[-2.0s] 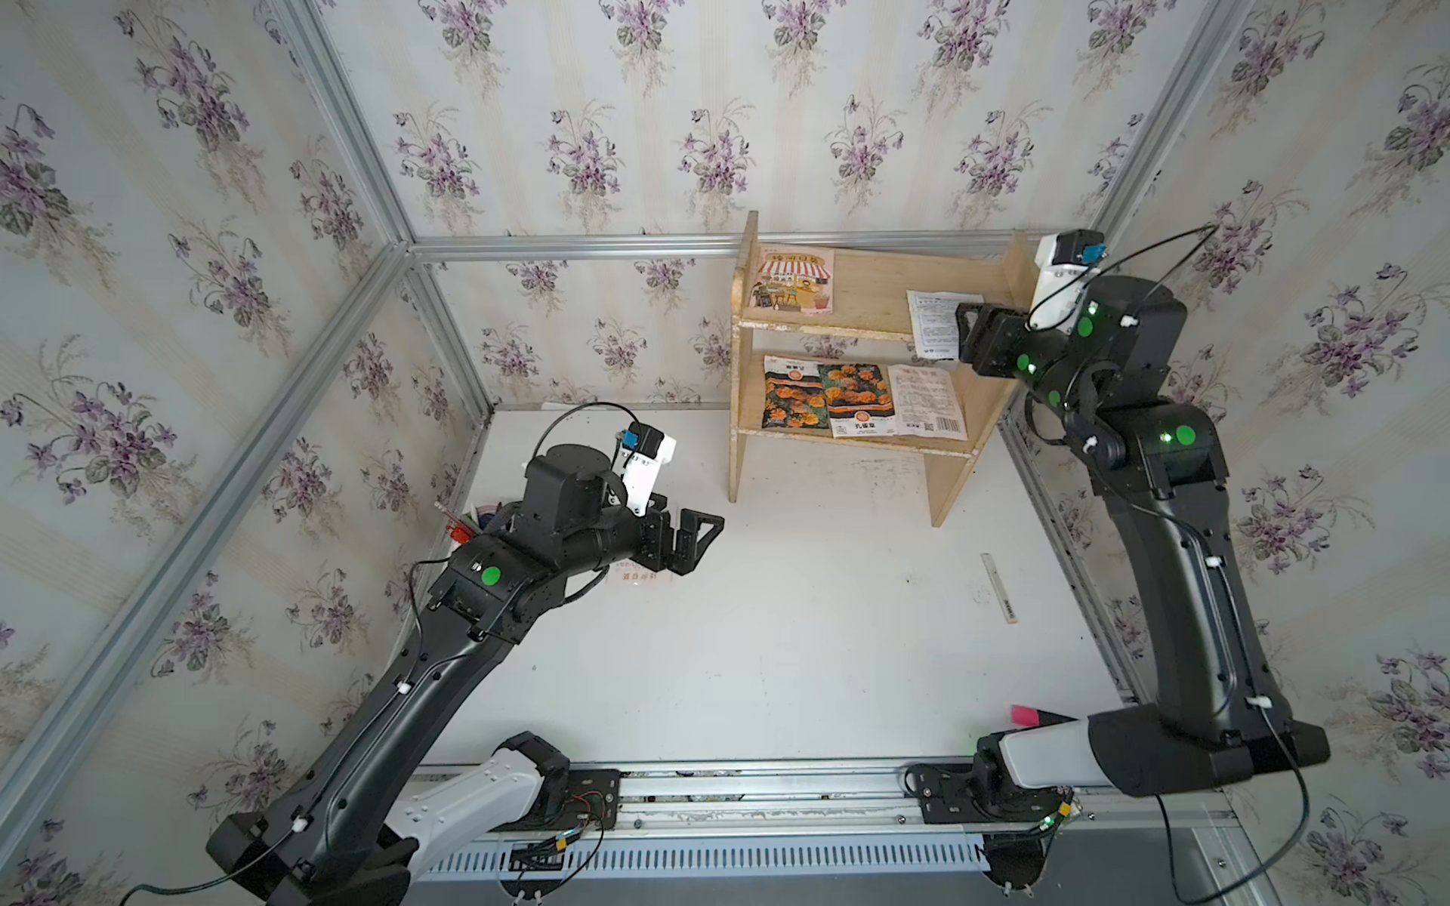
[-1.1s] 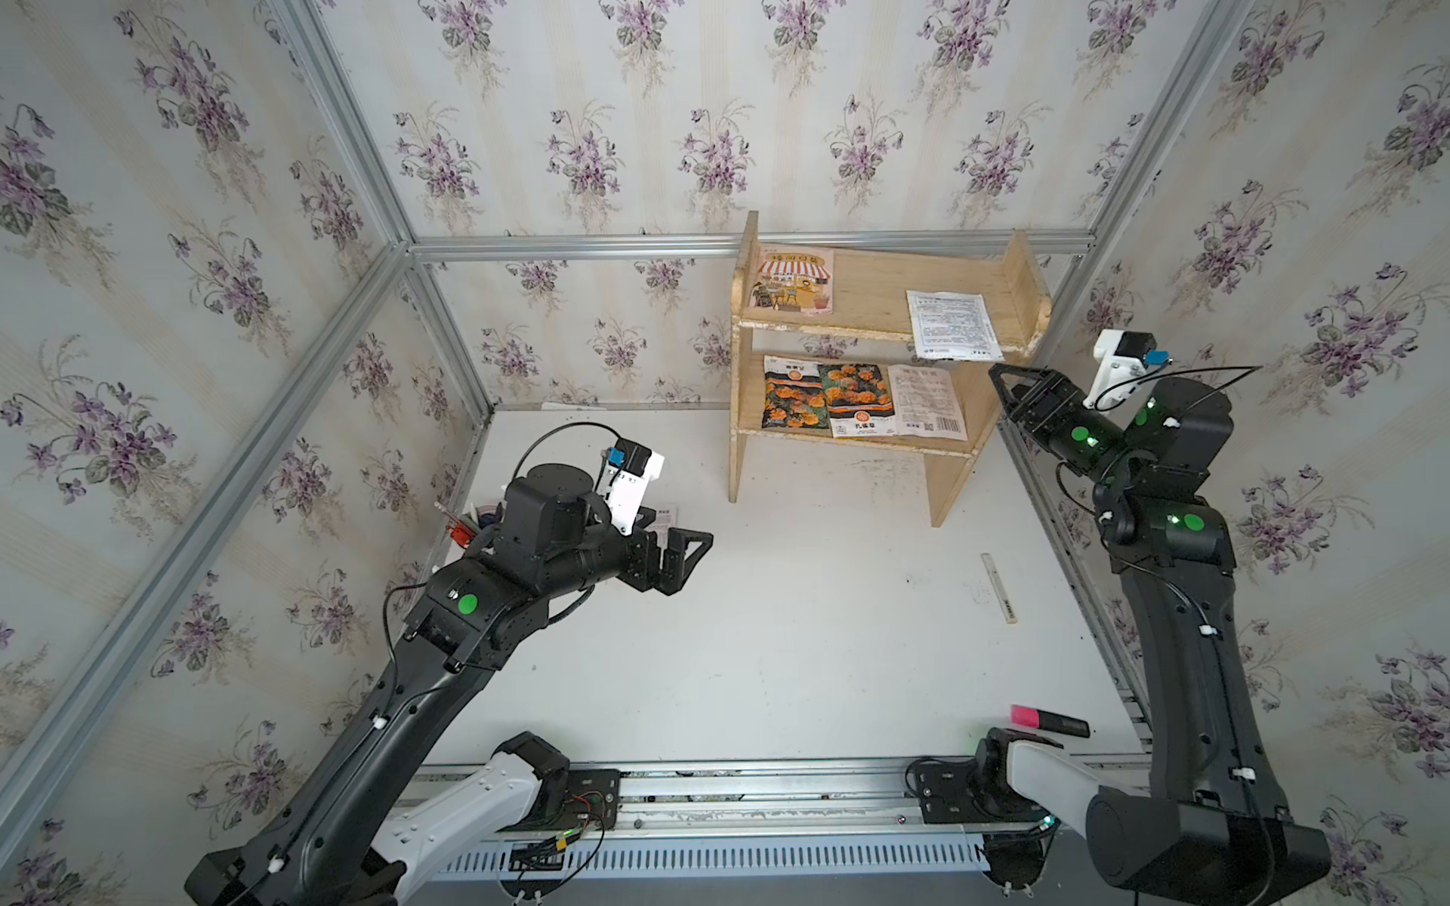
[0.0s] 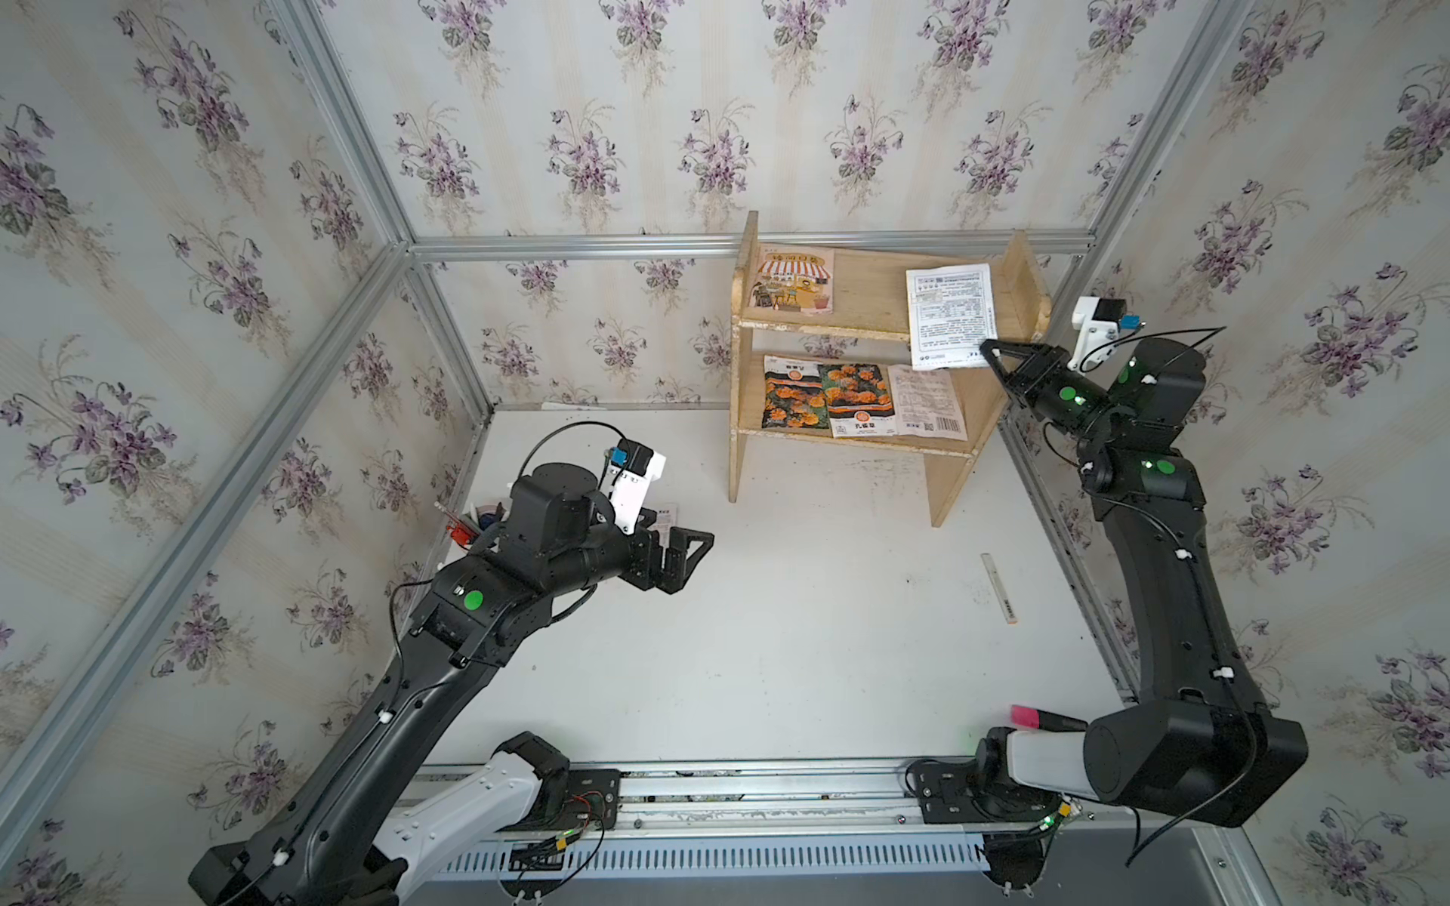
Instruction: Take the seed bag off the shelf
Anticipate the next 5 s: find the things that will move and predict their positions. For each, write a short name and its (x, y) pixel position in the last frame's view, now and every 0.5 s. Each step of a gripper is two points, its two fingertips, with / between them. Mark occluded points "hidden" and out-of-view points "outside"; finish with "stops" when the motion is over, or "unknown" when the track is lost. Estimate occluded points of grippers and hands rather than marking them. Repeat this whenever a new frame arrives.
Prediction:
white printed seed bag: (951, 317) (949, 340) (881, 417) (876, 434) (874, 443) (877, 442) (875, 446) (857, 477) (825, 524) (793, 565) (781, 570)
robot's left gripper: (657, 516)/(711, 540) (689, 504)/(737, 519) (772, 463)/(812, 471) (818, 455)/(853, 461) (851, 455)/(861, 456) (860, 452)/(861, 452) (862, 454)/(863, 454) (844, 481)/(845, 482) (805, 544)/(807, 545) (782, 574)/(784, 575) (777, 578)/(778, 579)
robot's right gripper: (984, 345)/(986, 348) (984, 368)/(985, 369) (925, 443)/(926, 443) (910, 468)/(911, 468) (919, 472)/(920, 472) (921, 471)/(921, 471) (918, 474)/(926, 472) (917, 485)/(942, 478) (914, 515)/(948, 506) (898, 558)/(932, 554) (862, 583)/(901, 575)

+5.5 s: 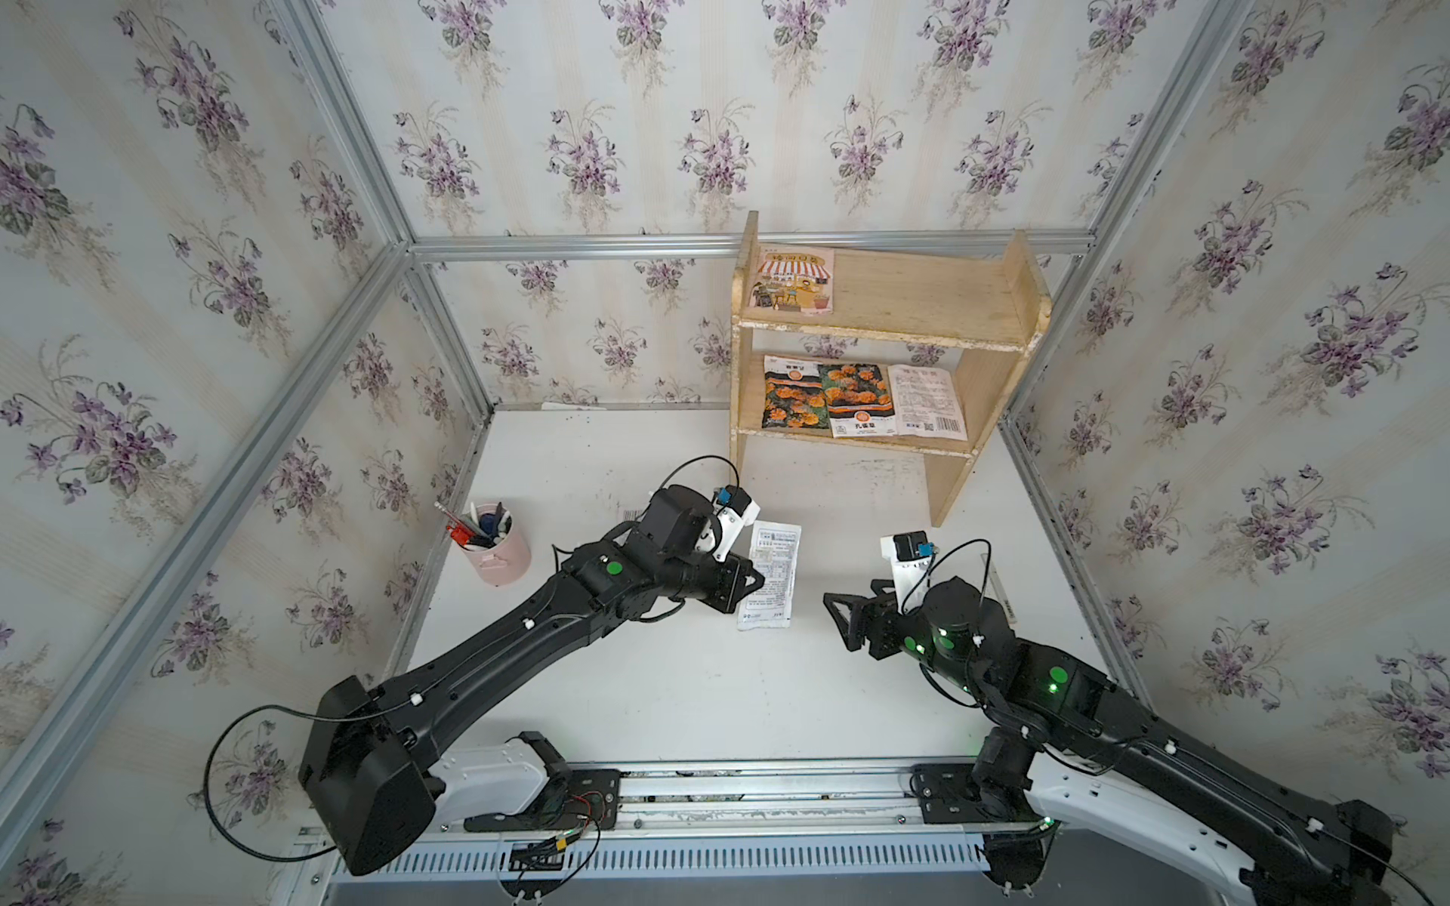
white printed seed bag: (768, 575) (754, 561) (746, 548) stops
robot's left gripper: (761, 581)/(763, 582) (746, 569)/(748, 570) (737, 552)/(739, 552) (732, 547)/(735, 547) (716, 543)/(734, 546) (697, 531)/(744, 540) (688, 515)/(738, 526) (669, 514)/(722, 527) (663, 509)/(717, 523) (661, 503)/(714, 517) (658, 511)/(710, 528)
robot's right gripper: (827, 596)/(872, 584) (824, 595)/(870, 584) (809, 596)/(855, 581) (809, 596)/(855, 581) (812, 597)/(858, 581) (808, 586)/(858, 568) (803, 571)/(858, 554) (811, 504)/(873, 489) (821, 434)/(885, 421) (842, 330)/(886, 333) (843, 304)/(871, 318)

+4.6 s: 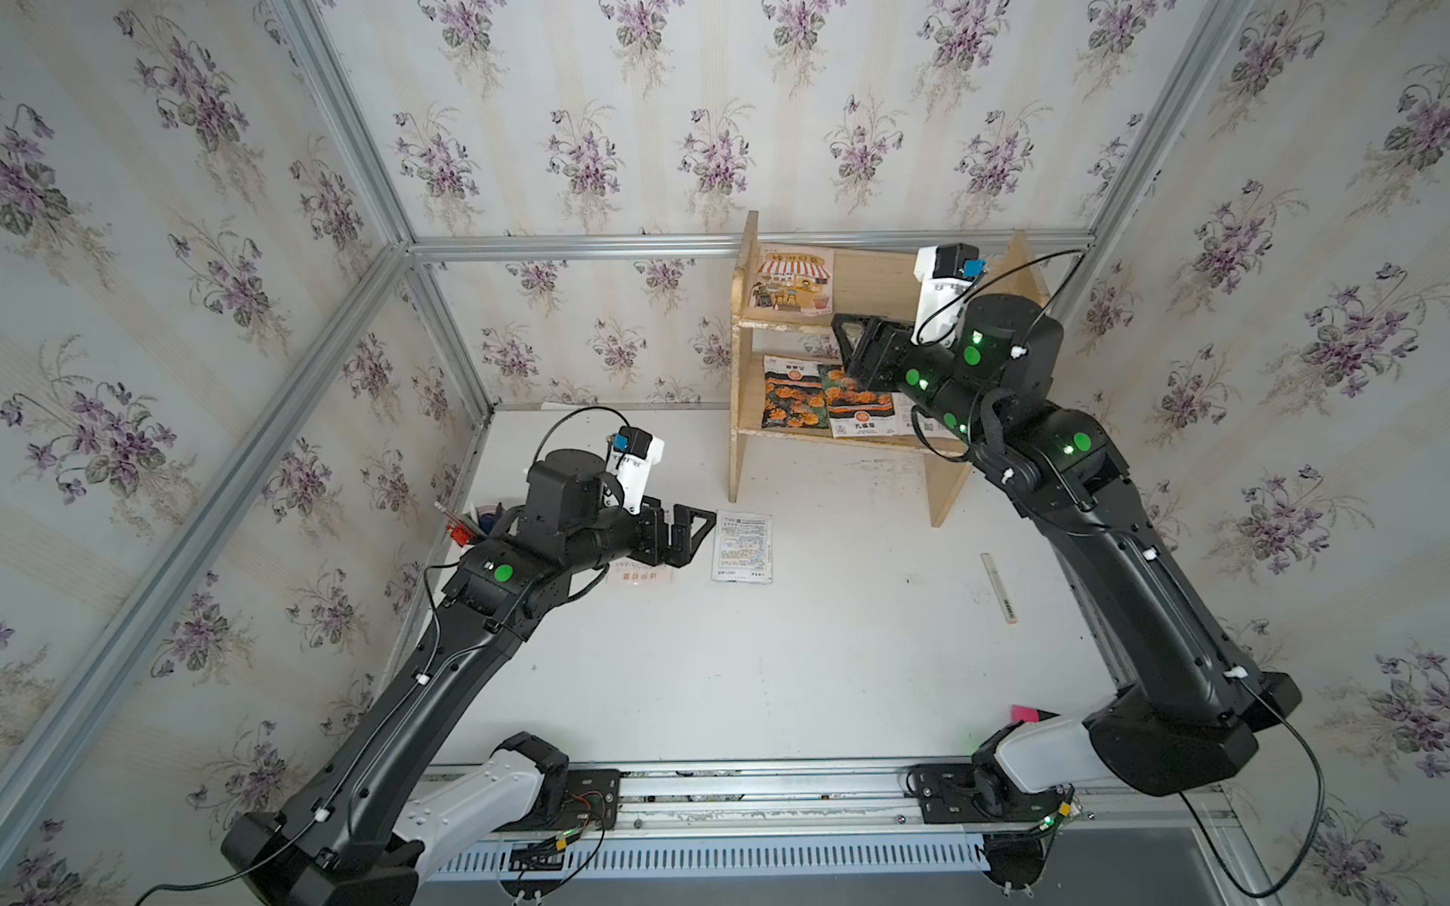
orange seed bag with striped awning: (791, 281) (791, 281) (791, 281) (791, 281) (790, 278) (809, 267) (839, 299) (836, 387) (863, 458) (872, 473) (856, 492)
robot's left gripper: (660, 504)/(714, 519) (657, 514)/(709, 532) (657, 518)/(708, 538) (658, 520)/(708, 540) (656, 521)/(707, 542) (659, 518)/(709, 539) (696, 501)/(737, 509) (747, 471)/(775, 470) (798, 450)/(821, 442) (797, 447)/(825, 447) (815, 445)/(837, 481)
robot's right gripper: (837, 318)/(877, 324) (841, 301)/(865, 314) (824, 302)/(843, 314) (816, 305)/(832, 315) (817, 309)/(825, 313) (845, 303)/(847, 304) (883, 335)/(885, 335) (895, 386)/(897, 386) (895, 408)/(897, 408) (897, 413)/(898, 412) (877, 421)/(878, 420)

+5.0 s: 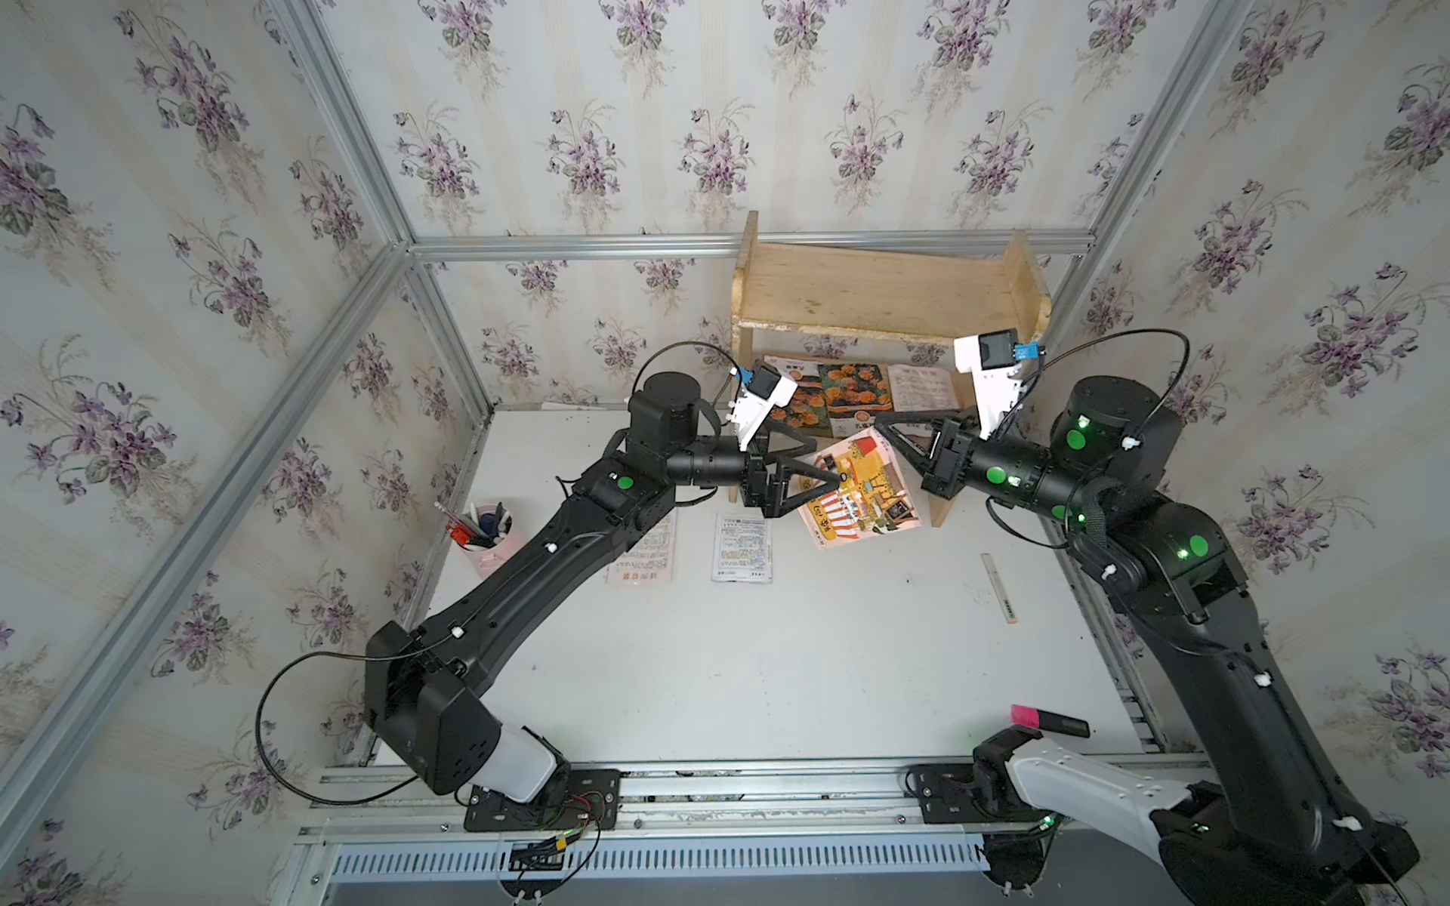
orange seed bag with striped awning: (856, 492) (854, 514) (854, 516) (840, 511) (842, 488) (851, 483) (852, 484) (858, 525) stops
robot's left gripper: (815, 445)/(837, 481) (829, 484)/(829, 504) (826, 504)/(826, 506) (814, 508)/(815, 509) (812, 486)/(813, 487) (820, 480)/(820, 481) (819, 473)/(823, 479) (752, 491)/(792, 520) (681, 542)/(730, 573) (663, 547)/(716, 575) (660, 558)/(713, 584)
robot's right gripper: (877, 421)/(878, 420) (863, 434)/(864, 433) (860, 436)/(864, 432) (880, 466)/(925, 449) (874, 514)/(899, 503) (877, 499)/(885, 493) (883, 491)/(884, 490) (882, 529)/(884, 528) (877, 548)/(879, 548) (867, 539)/(868, 539) (868, 534)/(870, 534)

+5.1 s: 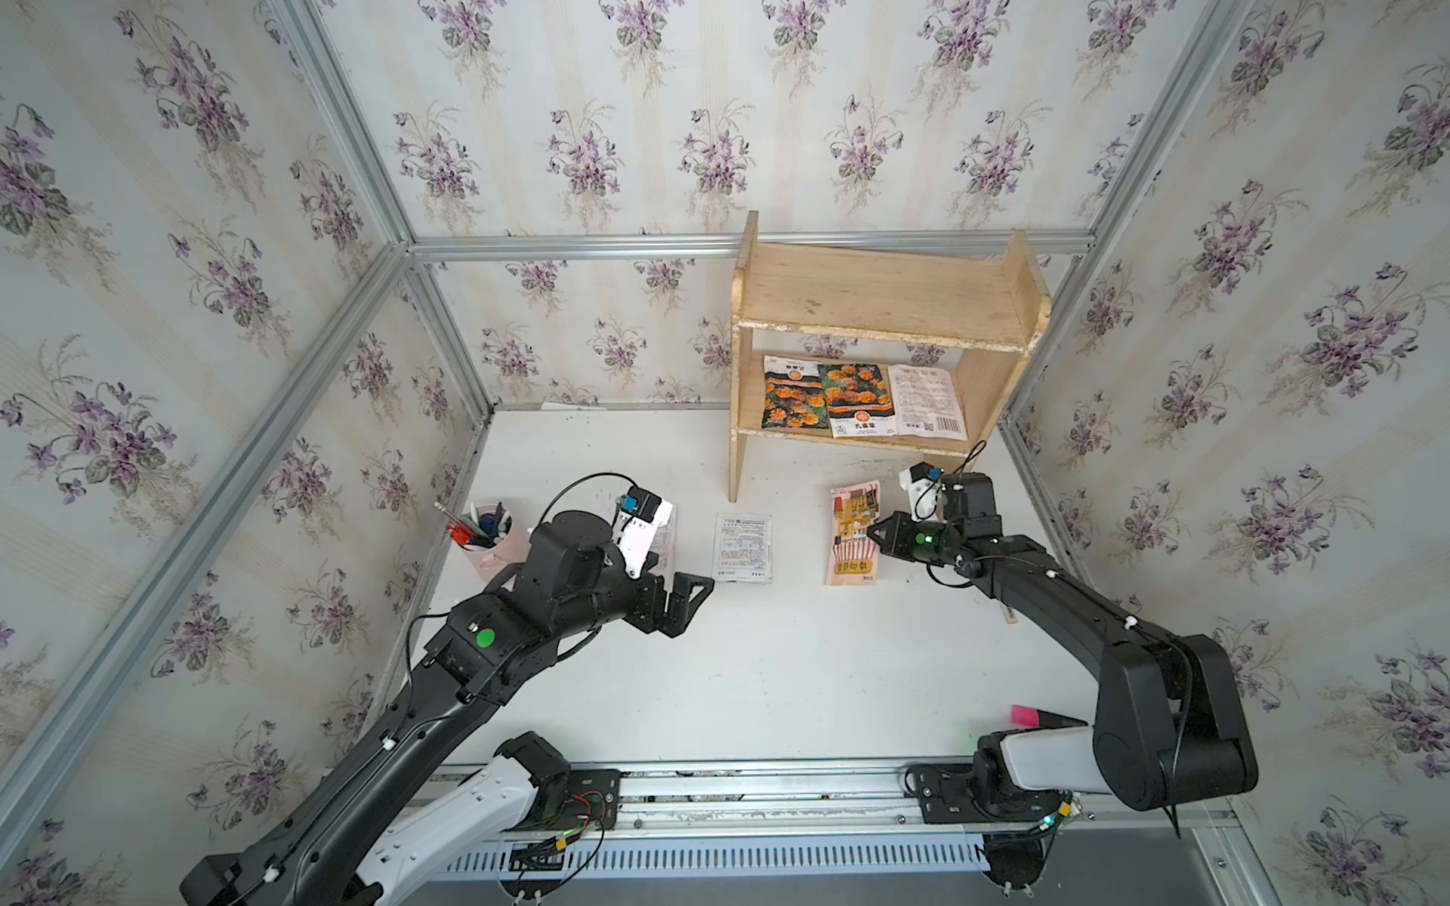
orange seed bag with striped awning: (852, 532) (845, 537) (825, 544) stops
robot's right gripper: (869, 532)/(870, 532) (861, 535)/(862, 536) (843, 543)/(845, 543) (843, 542)/(851, 544) (838, 535)/(865, 539) (850, 533)/(881, 537) (880, 523)/(913, 526) (895, 490)/(931, 494) (908, 448)/(944, 455) (905, 416)/(943, 422) (903, 407)/(943, 412)

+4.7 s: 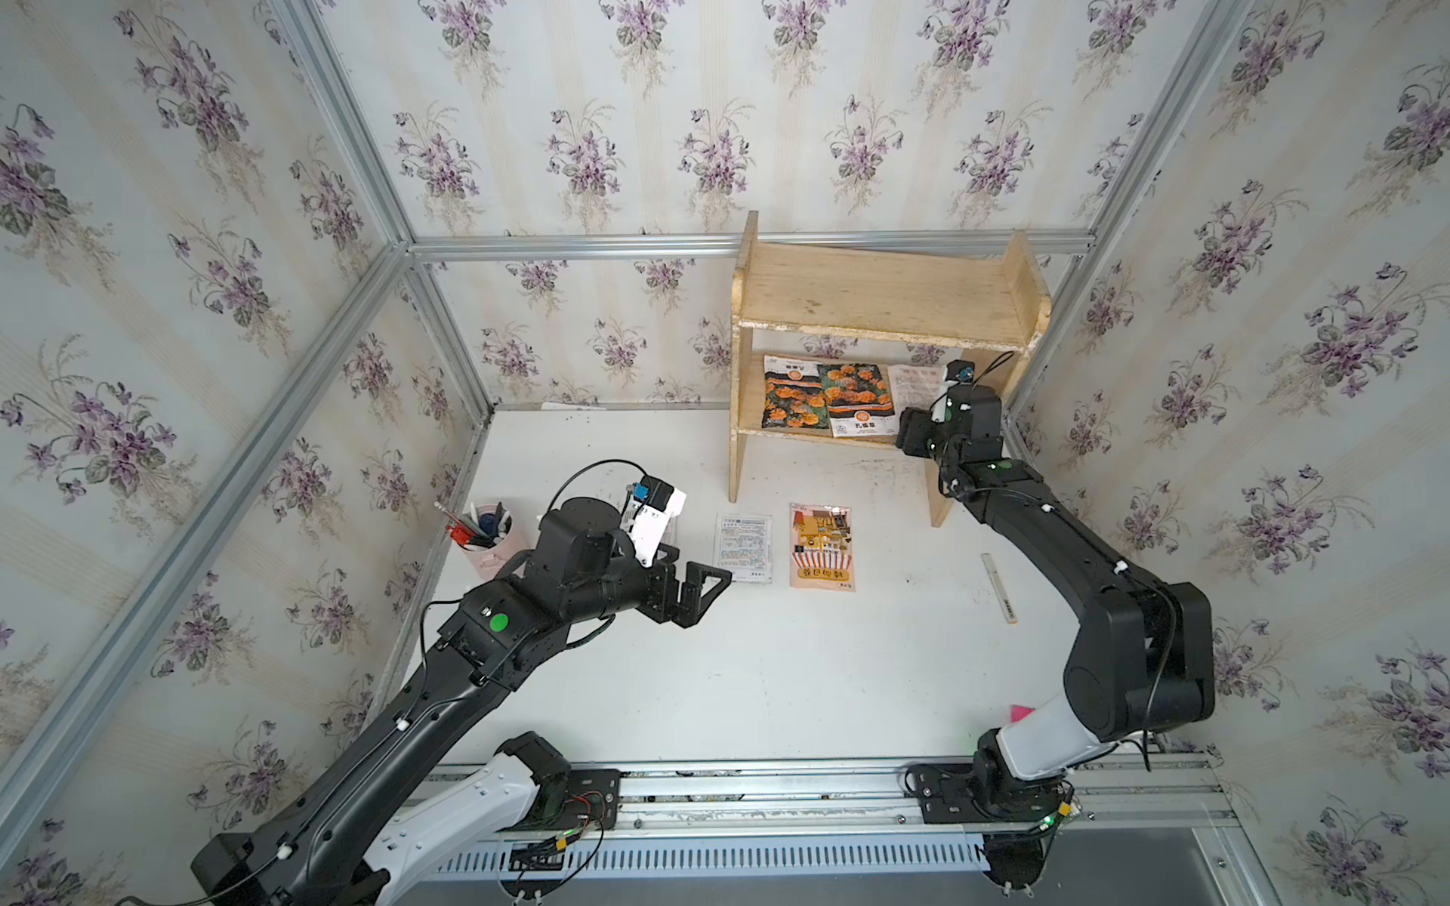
robot's right gripper: (904, 415)/(942, 420) (903, 405)/(944, 410) (910, 400)/(951, 404) (904, 391)/(945, 395) (910, 376)/(951, 381) (908, 396)/(948, 400) (903, 419)/(944, 422) (930, 415)/(973, 427) (966, 458)/(992, 483) (959, 448)/(977, 472) (957, 449)/(969, 466)

